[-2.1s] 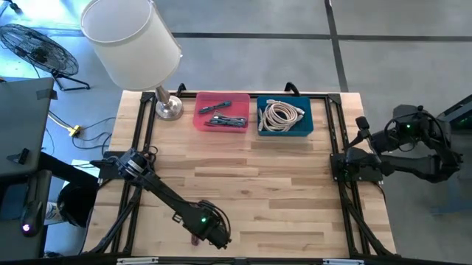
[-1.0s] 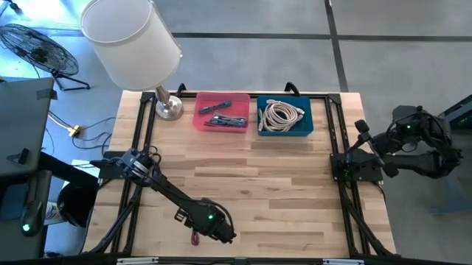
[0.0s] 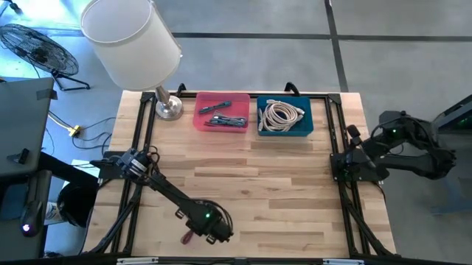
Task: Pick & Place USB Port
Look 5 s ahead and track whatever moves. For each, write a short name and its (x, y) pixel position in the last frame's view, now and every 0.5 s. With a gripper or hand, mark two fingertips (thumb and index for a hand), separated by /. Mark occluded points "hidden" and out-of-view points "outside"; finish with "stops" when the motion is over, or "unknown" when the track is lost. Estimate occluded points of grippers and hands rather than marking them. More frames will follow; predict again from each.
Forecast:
dark red USB cable: (198, 228) (207, 178) (219, 132) (225, 115) (228, 110) stops
robot's left gripper: (195, 226)/(196, 226) (211, 182)/(211, 182) (213, 124)/(213, 125) (218, 111)/(218, 112) (220, 105)/(220, 113) (229, 117)/(229, 117) (205, 115)/(205, 115) (199, 130)/(199, 130) (202, 151)/(202, 151) (200, 156)/(200, 156) (198, 159)/(198, 159)
robot's right gripper: (344, 170)/(337, 160) (341, 166)/(334, 155) (323, 162)/(317, 151) (310, 165)/(303, 155) (301, 158)/(297, 147) (297, 141)/(297, 141) (300, 118)/(300, 118) (289, 128)/(289, 127) (291, 137)/(291, 137) (292, 148)/(292, 148) (291, 155)/(291, 155)

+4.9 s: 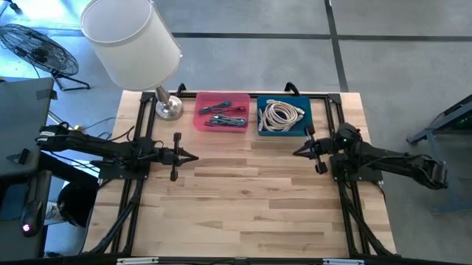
robot's left gripper: (198, 159)/(198, 159) (198, 161)/(198, 161) (197, 168)/(197, 168) (196, 170)/(196, 170) (196, 170)/(196, 170) (196, 172)/(196, 172) (195, 173)/(195, 173) (195, 172)/(195, 172) (191, 183)/(191, 183) (188, 178)/(188, 178) (188, 180)/(188, 180)
robot's right gripper: (292, 154)/(292, 154) (290, 164)/(290, 164) (288, 159)/(288, 159) (294, 158)/(294, 158) (298, 153)/(298, 153) (298, 151)/(298, 151) stops

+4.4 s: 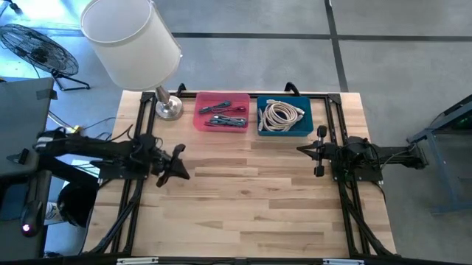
passerby's left hand: outside outside outside outside outside outside outside outside (317, 29)/(313, 33) (325, 42)/(320, 46) (364, 64)/(358, 68)
robot's left gripper: (189, 179)/(189, 179) (187, 180)/(187, 180) (196, 166)/(196, 166) (186, 161)/(186, 161) stops

